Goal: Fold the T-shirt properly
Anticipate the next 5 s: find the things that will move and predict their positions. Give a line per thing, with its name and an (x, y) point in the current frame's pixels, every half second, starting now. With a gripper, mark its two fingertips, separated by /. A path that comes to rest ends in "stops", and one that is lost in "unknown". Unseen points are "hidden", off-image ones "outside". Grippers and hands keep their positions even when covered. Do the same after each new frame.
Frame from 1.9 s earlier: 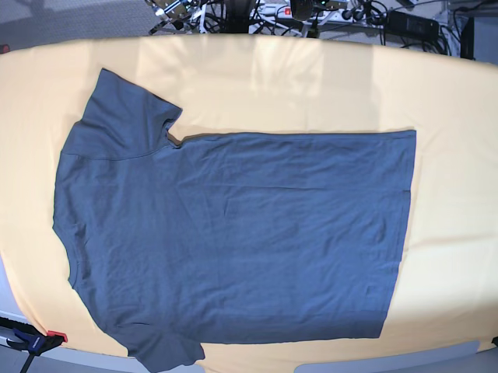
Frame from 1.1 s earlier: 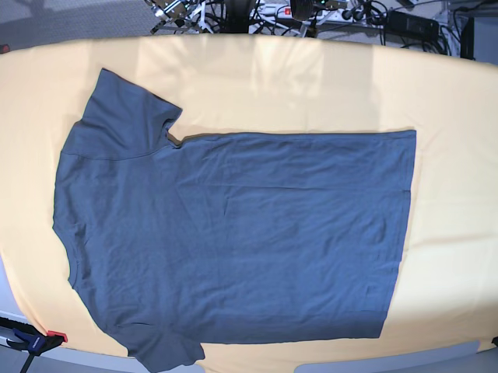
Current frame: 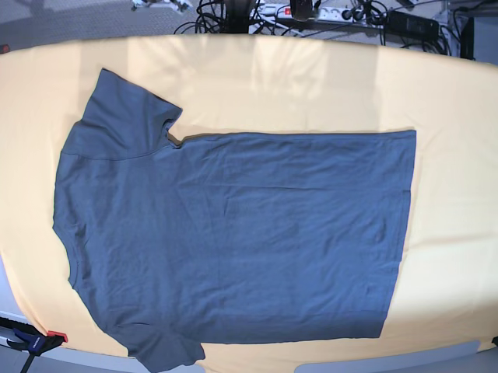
robot's left gripper: outside outside outside outside (404, 53)/(404, 53) (382, 110)/(382, 110) (402, 140)/(397, 111) (387, 161)/(386, 139) (387, 150)/(387, 148) (387, 150)/(387, 148) (380, 148)/(380, 147)
robot's right gripper: outside outside outside outside (97, 39)/(96, 39) (133, 89)/(132, 90) (136, 87)/(135, 88) (134, 87)/(133, 88) (109, 74)/(102, 80) (124, 75)/(103, 94) (87, 105)/(86, 106)

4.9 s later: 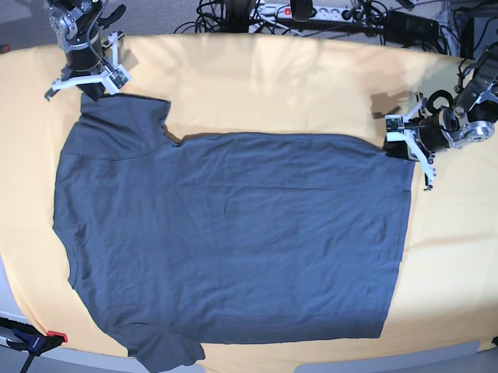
blue T-shirt: (223, 229) (220, 222) (217, 200) (215, 183) (215, 188) (214, 194) (216, 206) (218, 217) (219, 223) stops
robot's left gripper: (386, 150)/(386, 148) (383, 124)/(383, 122) (381, 101)/(382, 100) (379, 97)/(380, 95) (391, 99)/(392, 98) (374, 167)/(374, 165) (375, 195)/(374, 194) (385, 204)/(384, 202) (385, 204)/(384, 202) (423, 240)/(399, 217) (399, 213)/(383, 185)
robot's right gripper: (96, 99)/(95, 100) (79, 88)/(78, 89) (76, 24)/(75, 25) (67, 14)/(66, 15) (53, 88)/(52, 89) (77, 161)/(76, 162) (89, 210)/(88, 211) (88, 228)/(86, 228) (84, 251)/(83, 251) (64, 264)/(29, 273) (95, 220)/(67, 239)

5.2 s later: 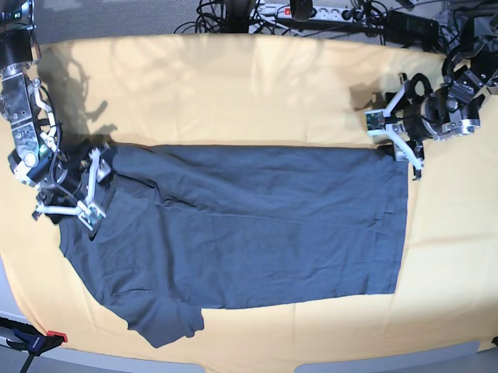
blue T-shirt: (219, 225) (219, 225) (219, 225) (217, 225) (216, 225) (216, 225) (216, 224) (214, 217) (212, 203) (210, 179) (211, 158)
robot's left gripper: (379, 153)/(377, 129) (393, 168)/(390, 146) (391, 193)/(386, 172) (389, 186)/(389, 184) (389, 186)/(389, 184) (391, 186)/(390, 184) (392, 178)/(391, 176) (397, 162)/(397, 160) (392, 141)/(392, 139) (415, 131)/(416, 129) (409, 107)/(409, 105)
robot's right gripper: (110, 190)/(84, 213) (122, 138)/(97, 161) (115, 137)/(91, 159) (95, 125)/(73, 150) (68, 134)/(49, 157) (47, 152)/(46, 154) (43, 147)/(42, 148) (44, 134)/(43, 136) (45, 96)/(44, 98) (36, 69)/(35, 71) (33, 52)/(32, 53)

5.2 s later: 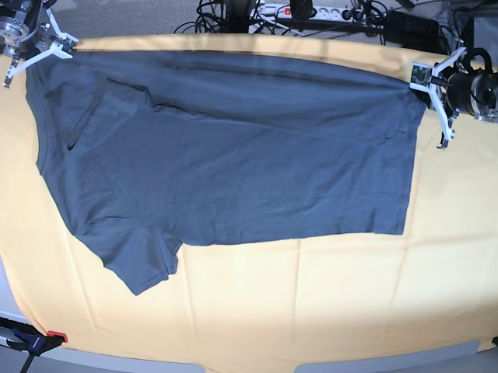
robot's left gripper: (412, 91)/(412, 89) (410, 85)/(411, 83) (424, 98)/(427, 73) (415, 94)/(420, 69) (421, 96)/(426, 71) (420, 123)/(422, 97) (460, 235)/(444, 217) (493, 264)/(477, 268) (480, 218)/(468, 225) (471, 228)/(459, 231) (466, 229)/(454, 231)
robot's right gripper: (33, 51)/(32, 53) (38, 44)/(38, 46) (42, 31)/(33, 53) (43, 31)/(33, 54) (13, 65)/(3, 86) (17, 146)/(2, 162) (12, 222)/outside (2, 215)/outside outside (19, 217)/outside (74, 211)/(57, 210)

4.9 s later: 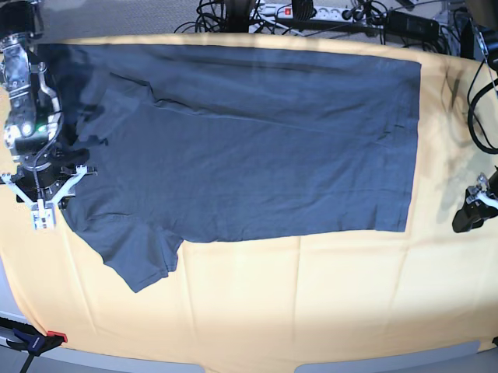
robot's left gripper: (468, 229)/(456, 231) (448, 227)/(436, 229) (442, 221)/(429, 221) (413, 238)/(396, 238) (387, 225)/(374, 225) (390, 223)/(390, 223) stops
robot's right gripper: (68, 209)/(49, 210) (79, 222)/(70, 223) (68, 211)/(55, 214) (68, 212)/(55, 215) (62, 219)/(50, 223) (66, 238)/(49, 242) (88, 253)/(72, 251) (97, 234)/(83, 231) (87, 249)/(79, 247) (88, 238)/(71, 234) (98, 233)/(92, 231)

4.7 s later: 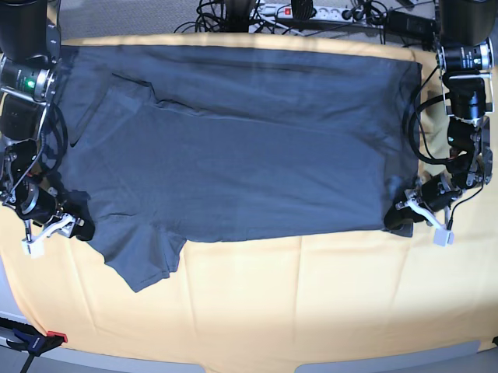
blue T-shirt: (221, 148) (221, 148) (224, 164) (227, 180) (226, 176) (223, 168) (222, 160) (222, 158) (219, 154) (215, 151) (215, 151)
robot's left gripper: (391, 222)/(390, 222) (391, 222)/(390, 223) (401, 235)/(401, 235) (399, 275)/(398, 275) (406, 241)/(405, 241) (388, 237)/(388, 237) (404, 219)/(404, 218) (421, 217)/(421, 217) (412, 182)/(412, 182) (415, 179)/(408, 175) (412, 164)/(399, 158)
robot's right gripper: (98, 231)/(81, 227) (95, 237)/(93, 236) (80, 258)/(78, 258) (78, 278)/(76, 278) (82, 251)/(80, 251) (69, 231)/(67, 232) (62, 219)/(60, 220) (63, 217)/(61, 218) (63, 216)/(61, 216) (70, 211)/(52, 216) (96, 246)/(71, 246)

